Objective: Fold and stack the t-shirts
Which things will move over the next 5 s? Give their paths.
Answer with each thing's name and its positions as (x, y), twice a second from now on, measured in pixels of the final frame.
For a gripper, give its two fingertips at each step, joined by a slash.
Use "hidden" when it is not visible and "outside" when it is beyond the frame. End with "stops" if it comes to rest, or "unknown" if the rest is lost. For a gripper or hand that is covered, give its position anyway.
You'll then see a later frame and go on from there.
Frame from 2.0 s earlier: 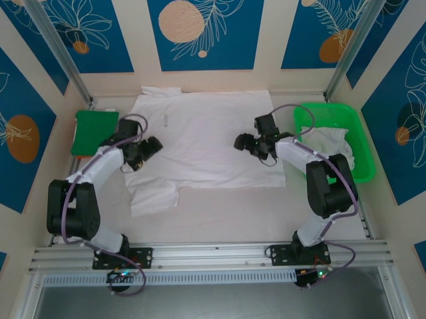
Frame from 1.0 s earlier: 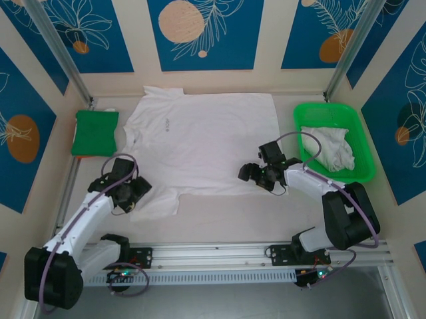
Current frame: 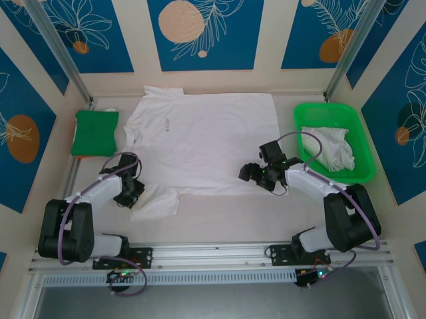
robot's left gripper: (131, 202)/(137, 194) (130, 200)/(136, 192) (131, 206)/(136, 198) (135, 197)/(135, 196) (133, 196)/(134, 196) (132, 193)/(132, 193) (132, 193)/(132, 193) (132, 193)/(133, 193) (126, 200)/(126, 200) (121, 192)/(121, 192) (122, 169)/(122, 169)
robot's right gripper: (243, 177)/(258, 183) (243, 177)/(259, 183) (242, 178)/(258, 184) (246, 176)/(262, 183) (276, 180)/(288, 191) (282, 188)/(287, 195) (280, 187)/(286, 195) (283, 191)/(284, 192) (287, 198)/(287, 198) (292, 192)/(292, 192) (288, 165)/(289, 165)

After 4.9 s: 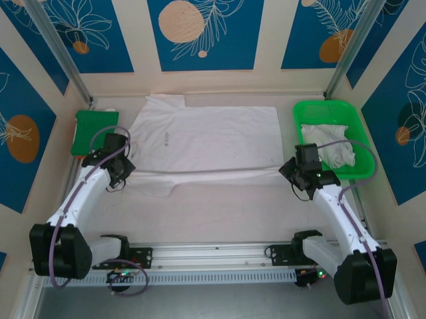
robot's left gripper: (121, 174)/(121, 174) (124, 158)/(124, 158) (126, 152)/(127, 152) (127, 146)/(127, 146) (128, 140)/(128, 140) (129, 137)/(129, 137) (131, 134)/(131, 134) stops
robot's right gripper: (289, 170)/(289, 171) (289, 160)/(290, 160) (288, 149)/(289, 149) (285, 141)/(286, 141) (283, 135)/(284, 135) (282, 133)/(282, 133) (281, 133)/(281, 133) (280, 133)/(281, 134) (279, 134)/(280, 134) (281, 133)/(281, 134) (285, 142)/(286, 142)

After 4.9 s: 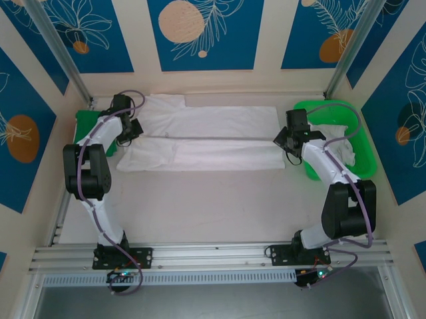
white t-shirt with small print: (201, 137) (201, 137) (201, 137) (201, 137) (201, 154) (199, 167) stops
robot's left gripper: (133, 136)/(133, 136) (134, 137)/(134, 136) (125, 139)/(145, 129) (140, 161)/(158, 150) (136, 180)/(155, 169) (132, 197)/(151, 183) (134, 145)/(147, 134) (137, 135)/(145, 129) (138, 140)/(146, 135) (141, 137)/(141, 137) (142, 138)/(142, 138)
robot's right gripper: (286, 142)/(286, 142) (282, 136)/(283, 137) (268, 128)/(282, 135) (250, 157)/(262, 163) (255, 177)/(267, 184) (261, 191)/(273, 199) (248, 163)/(261, 170) (245, 161)/(258, 169) (245, 162)/(258, 169) (247, 161)/(260, 168) (262, 131)/(273, 138)

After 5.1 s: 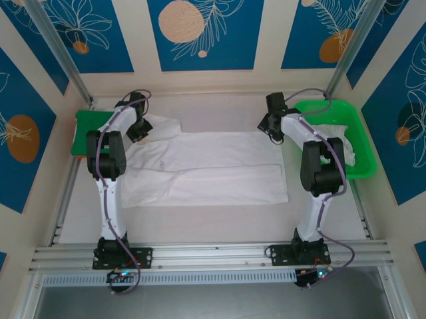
white t-shirt with small print: (198, 166) (198, 166) (198, 166) (198, 166) (199, 168) (200, 173) (200, 180) (199, 183) (199, 186) stops
robot's left gripper: (142, 139)/(142, 139) (142, 139)/(142, 139) (142, 139)/(142, 139) (142, 139)/(143, 139) (137, 131)/(137, 131) (134, 142)/(134, 142) (132, 153)/(132, 153) (129, 160)/(129, 160) (129, 179)/(129, 179) (128, 188)/(128, 188) (130, 198)/(130, 198)
robot's right gripper: (264, 128)/(274, 134) (268, 128)/(276, 133) (270, 131)/(276, 134) (274, 133)/(274, 133) (278, 132)/(279, 132) (281, 142)/(281, 142) (285, 156)/(285, 156) (288, 166)/(288, 167) (287, 171)/(287, 172) (285, 177)/(286, 177) (283, 180)/(284, 180)

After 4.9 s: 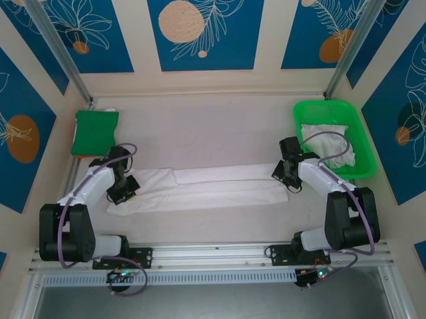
white t-shirt with small print: (198, 189) (198, 189) (198, 189) (200, 183) (203, 175) (207, 168) stops
robot's left gripper: (130, 197)/(130, 197) (131, 199)/(132, 198) (122, 193)/(137, 182) (141, 187)/(142, 185) (154, 151)/(156, 150) (163, 135)/(172, 130) (155, 137)/(166, 131) (140, 151)/(152, 143) (136, 155)/(148, 146) (138, 154)/(150, 146) (140, 152)/(151, 143)
robot's right gripper: (284, 179)/(284, 179) (282, 182)/(283, 182) (266, 169)/(280, 173) (253, 175)/(258, 177) (255, 182)/(260, 183) (248, 178)/(256, 180) (211, 145)/(220, 147) (188, 139)/(193, 140) (185, 141)/(185, 141) (183, 149)/(184, 149) (181, 154)/(182, 154)

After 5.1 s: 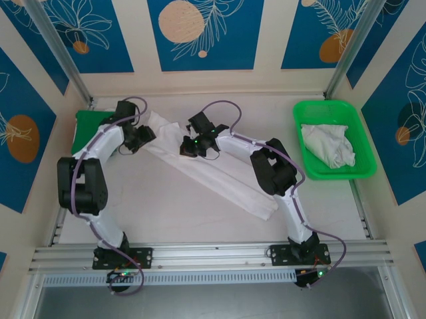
white t-shirt with small print: (207, 168) (207, 168) (207, 168) (207, 168) (206, 168) (206, 168) (206, 168) (205, 164) (204, 160) (186, 166) (182, 167)
robot's left gripper: (142, 146)/(152, 139) (152, 140)/(159, 135) (157, 139)/(159, 138) (152, 141)/(152, 141) (138, 148)/(138, 148) (136, 142)/(145, 135) (153, 140)/(160, 136) (156, 126)/(174, 119) (156, 108)/(174, 99) (136, 121)/(157, 111) (129, 162)/(149, 151)
robot's right gripper: (181, 154)/(182, 154) (181, 154)/(182, 154) (182, 153)/(183, 153) (182, 153)/(183, 153) (182, 153)/(183, 153) (181, 150)/(193, 152) (196, 150)/(208, 151) (214, 158)/(226, 159) (215, 179)/(227, 178) (186, 191)/(197, 188) (180, 169)/(192, 166)

